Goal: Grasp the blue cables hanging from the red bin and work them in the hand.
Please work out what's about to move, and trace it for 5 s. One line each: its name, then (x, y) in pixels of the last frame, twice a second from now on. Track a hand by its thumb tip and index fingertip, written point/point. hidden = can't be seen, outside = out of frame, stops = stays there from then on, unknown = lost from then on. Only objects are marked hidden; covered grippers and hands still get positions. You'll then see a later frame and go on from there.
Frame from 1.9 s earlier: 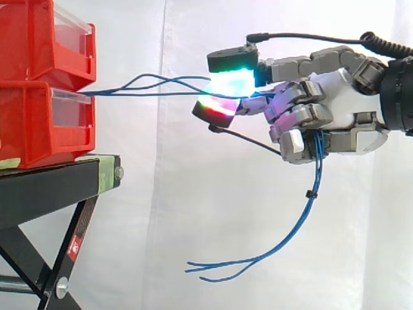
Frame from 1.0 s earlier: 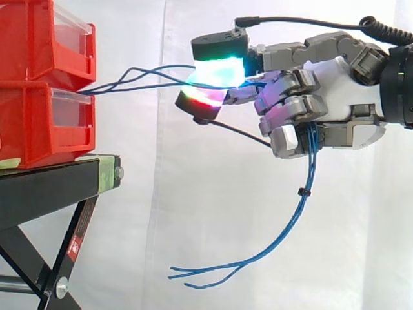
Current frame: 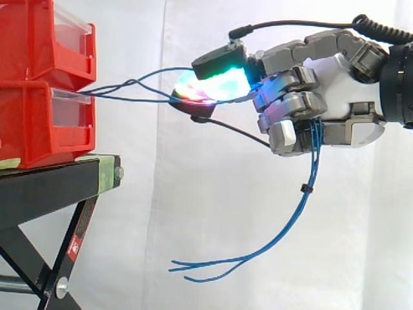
five-fingered robot hand: (223, 85)/(194, 87) (225, 84)/(193, 83) (225, 82)/(192, 79) (222, 75)/(190, 73) (218, 55)/(199, 71) (224, 34)/(202, 72) (225, 32)/(206, 69) (225, 33)/(206, 69) (224, 34)/(206, 69) (223, 37)/(206, 70) (222, 41)/(206, 73)

